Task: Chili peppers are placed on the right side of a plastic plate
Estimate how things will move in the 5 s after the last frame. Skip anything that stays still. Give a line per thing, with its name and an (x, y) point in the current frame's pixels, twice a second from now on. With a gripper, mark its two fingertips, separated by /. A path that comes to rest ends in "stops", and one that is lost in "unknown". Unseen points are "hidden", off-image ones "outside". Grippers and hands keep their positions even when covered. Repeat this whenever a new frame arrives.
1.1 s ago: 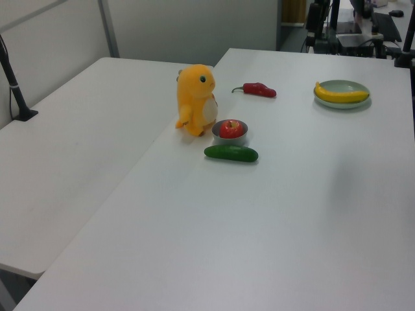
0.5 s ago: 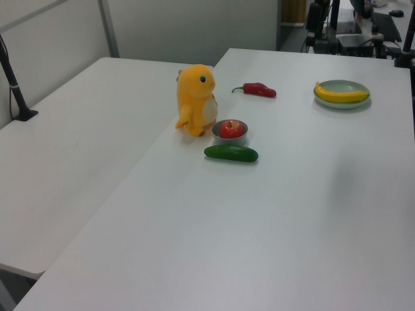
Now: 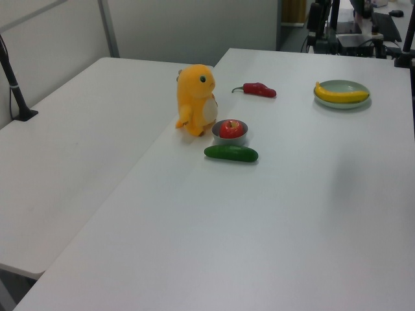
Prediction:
red chili pepper: (258, 90) (258, 90) (258, 90) (258, 90) (258, 90) (258, 90) (254, 86) (269, 63) (322, 46) (355, 62) (361, 76)
robot gripper: (311, 44)/(319, 36) (294, 37)/(303, 28) (274, 50)/(283, 43) (265, 72)/(273, 62) (259, 89)/(268, 77) (258, 95)/(265, 83) (260, 89)/(263, 84) (275, 66)/(278, 61) (329, 48)/(331, 44) (362, 62)/(363, 57) (367, 73)/(368, 66)

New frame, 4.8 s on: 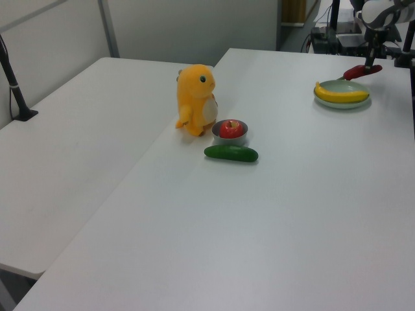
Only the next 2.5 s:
red chili pepper: (361, 72) (361, 80) stops
robot gripper: (368, 71)/(368, 66) (365, 75)/(367, 66) (350, 40)/(353, 33) outside outside (312, 45)/(320, 38)

